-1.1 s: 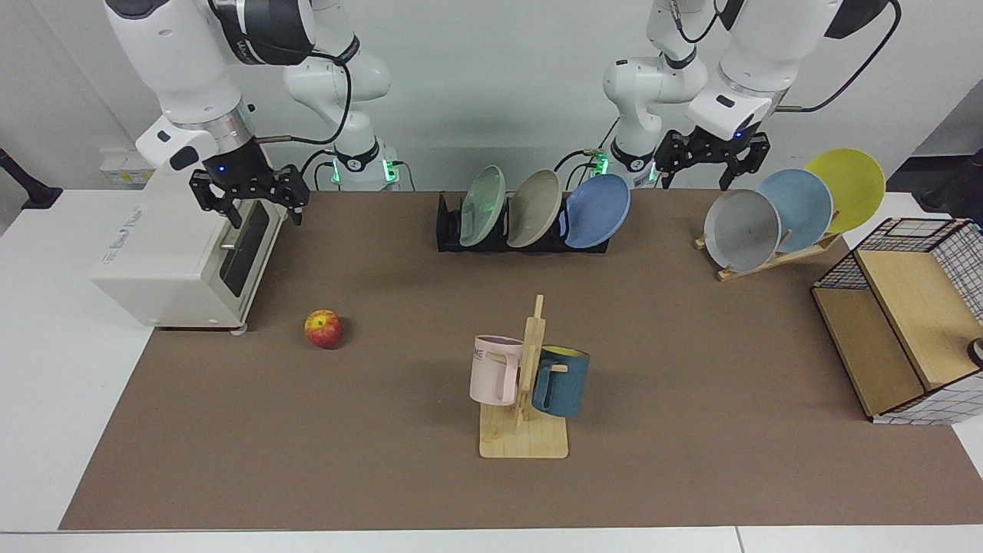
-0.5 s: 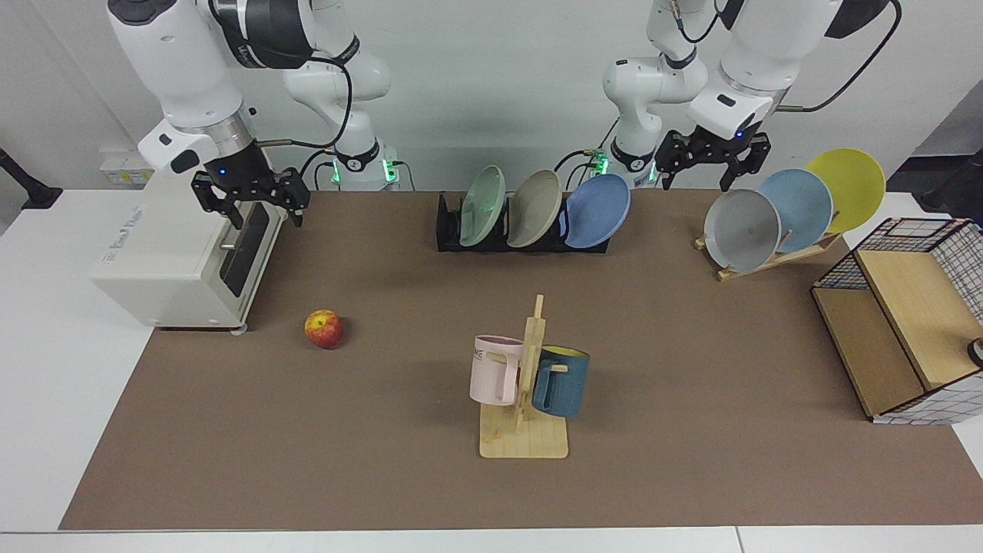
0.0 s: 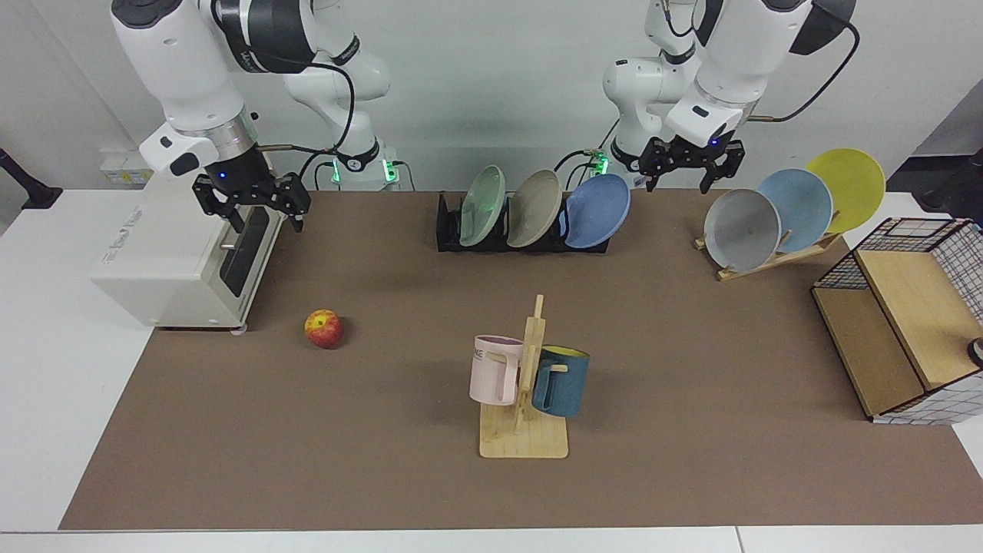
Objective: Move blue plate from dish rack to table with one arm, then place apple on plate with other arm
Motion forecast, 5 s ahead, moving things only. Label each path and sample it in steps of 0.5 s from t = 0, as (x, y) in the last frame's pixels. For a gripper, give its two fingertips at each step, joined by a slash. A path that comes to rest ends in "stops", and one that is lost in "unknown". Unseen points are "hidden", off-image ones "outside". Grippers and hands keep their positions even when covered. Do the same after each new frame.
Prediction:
blue plate: (596, 210) (596, 210) (596, 210) (595, 210) (606, 212) (617, 229) (600, 270) (567, 300) (550, 307) stops
red apple: (323, 329) (323, 329) (323, 329) (323, 329) (323, 329) (317, 320) (301, 284) (290, 243) (311, 236) (363, 253) (454, 263)
left gripper: (240, 232)/(300, 229) (254, 271)/(311, 269) (276, 310)/(329, 308) (295, 325)/(342, 324) (303, 330)/(346, 329) (296, 319)/(340, 320) (278, 283)/(327, 284) (265, 244)/(318, 245) (285, 237)/(338, 238) (337, 252)/(388, 253) (432, 264)/(477, 262)
right gripper: (650, 190)/(703, 192) (627, 193)/(674, 197) (607, 200)/(647, 206) (608, 200)/(631, 205) (627, 200)/(636, 203) (642, 215)/(648, 219) (627, 258)/(631, 263) (594, 285)/(600, 292) (594, 273)/(613, 280) (629, 237)/(678, 245) (670, 199)/(730, 205)

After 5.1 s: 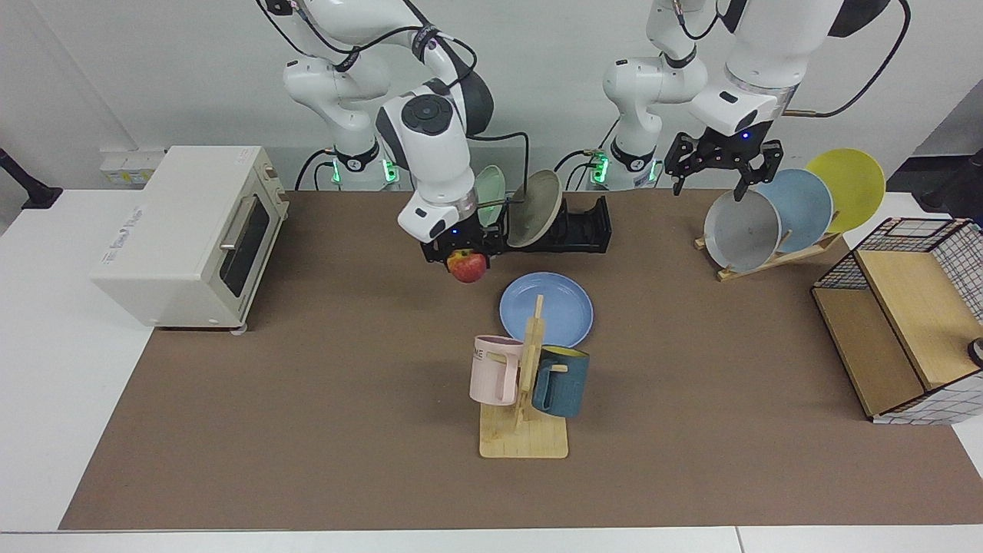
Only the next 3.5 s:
red apple: (467, 264) (525, 282) (548, 296) (554, 300) stops
left gripper: (445, 266)/(490, 263) (504, 285)/(547, 279) (528, 300)/(567, 290) (532, 299)/(575, 288) (524, 293)/(571, 280) (445, 296)/(497, 285) (306, 306)/(364, 302) (254, 257)/(313, 254)
right gripper: (676, 194)/(737, 200) (679, 195)/(739, 200) (717, 199)/(778, 200) (727, 200)/(786, 200) (727, 200)/(786, 200) (724, 200)/(784, 200) (713, 198)/(773, 200) (706, 197)/(766, 201)

